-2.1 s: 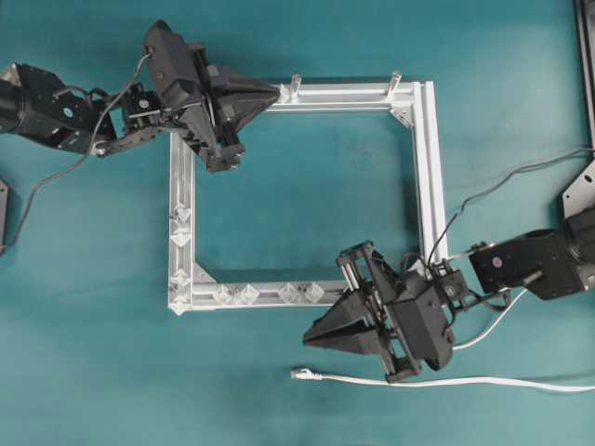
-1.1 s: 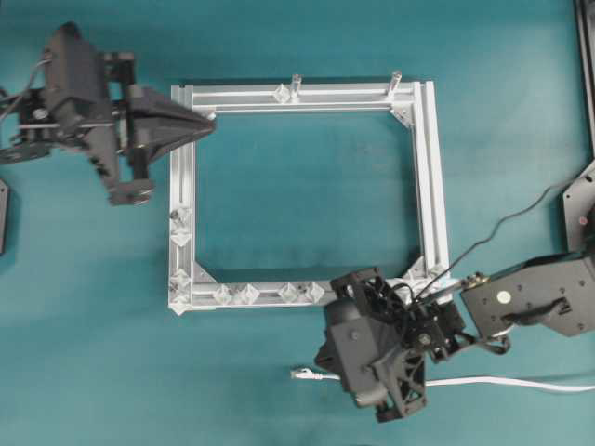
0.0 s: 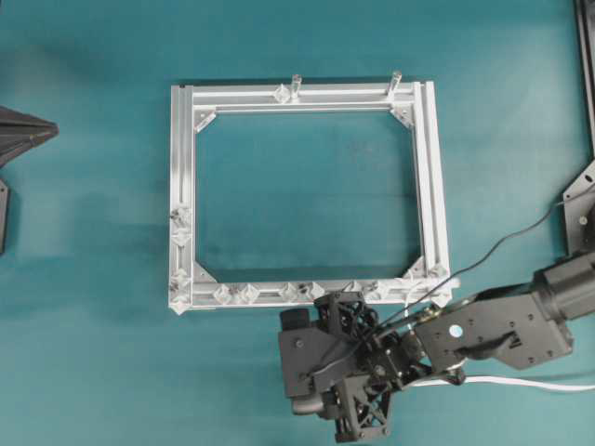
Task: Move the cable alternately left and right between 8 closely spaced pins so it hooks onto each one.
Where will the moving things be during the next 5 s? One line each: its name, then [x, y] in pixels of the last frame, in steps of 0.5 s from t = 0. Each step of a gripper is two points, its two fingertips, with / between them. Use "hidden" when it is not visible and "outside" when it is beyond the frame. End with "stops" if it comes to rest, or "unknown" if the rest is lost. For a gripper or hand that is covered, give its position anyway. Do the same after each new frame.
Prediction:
white cable: [474, 358] [474, 358] [474, 358] [474, 360] [479, 361] [488, 363] [493, 361] [492, 354] [489, 348] [488, 345] [484, 338]
right gripper: [330, 358]/[335, 387] [328, 362]/[332, 389] [328, 373]/[329, 381] [328, 372]/[329, 379] [355, 360]/[353, 367] [402, 350]/[396, 355] [430, 338]/[423, 341] [429, 314]/[422, 315] [420, 296]/[413, 297] [416, 289]/[409, 290] [403, 271]/[396, 272]

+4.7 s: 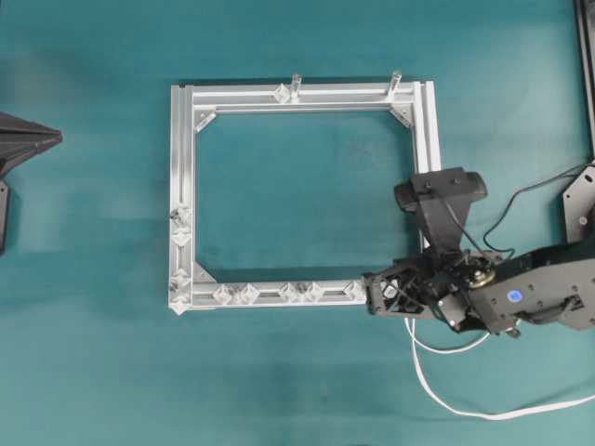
white cable: [488, 344] [482, 334] [475, 324] [472, 320] [473, 322] stops
right gripper: [416, 288]/[408, 289] [394, 259]/[387, 260] [373, 229]/[366, 231] [359, 224]/[352, 226] [355, 253]/[348, 255] [351, 282]/[344, 284] [349, 295]/[342, 297] [348, 298]/[341, 300] [349, 320]/[342, 322] [349, 357]/[341, 358] [344, 378]/[337, 380]

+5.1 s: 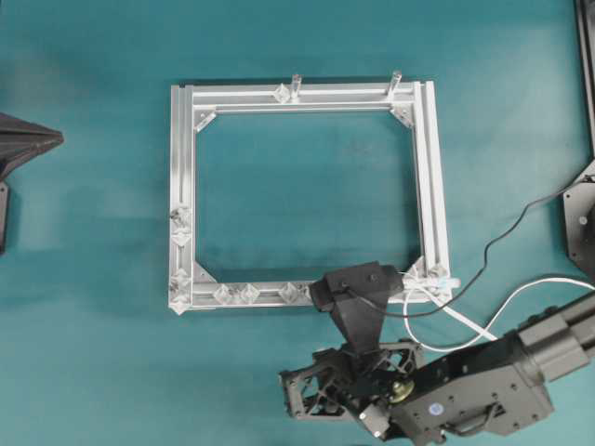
white cable: [470, 324] [465, 321] [462, 321] [464, 320] [463, 320] [462, 319] [459, 315] [456, 310] [451, 306] [440, 300] [438, 302]
right gripper: [343, 382]/[336, 384] [305, 365]/[297, 367] [289, 351]/[281, 353] [286, 318]/[278, 320] [283, 309]/[276, 310] [280, 296]/[273, 298] [276, 266]/[268, 268] [271, 237]/[264, 238] [258, 224]/[250, 226] [233, 221]/[226, 223] [225, 241]/[218, 243]

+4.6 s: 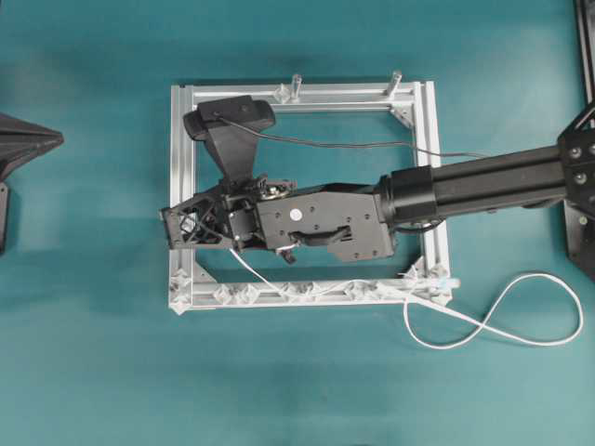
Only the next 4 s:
white cable: [437, 299] [438, 303] [440, 307] [440, 308] [440, 308] [440, 308] [433, 309] [424, 309] [418, 309]
right gripper: [227, 221]/[219, 223] [225, 247]/[217, 249] [223, 273]/[215, 275] [226, 296]/[219, 299] [227, 302]/[219, 305] [227, 304]/[219, 306] [224, 327]/[217, 330] [214, 352]/[207, 355] [202, 358]/[194, 361]

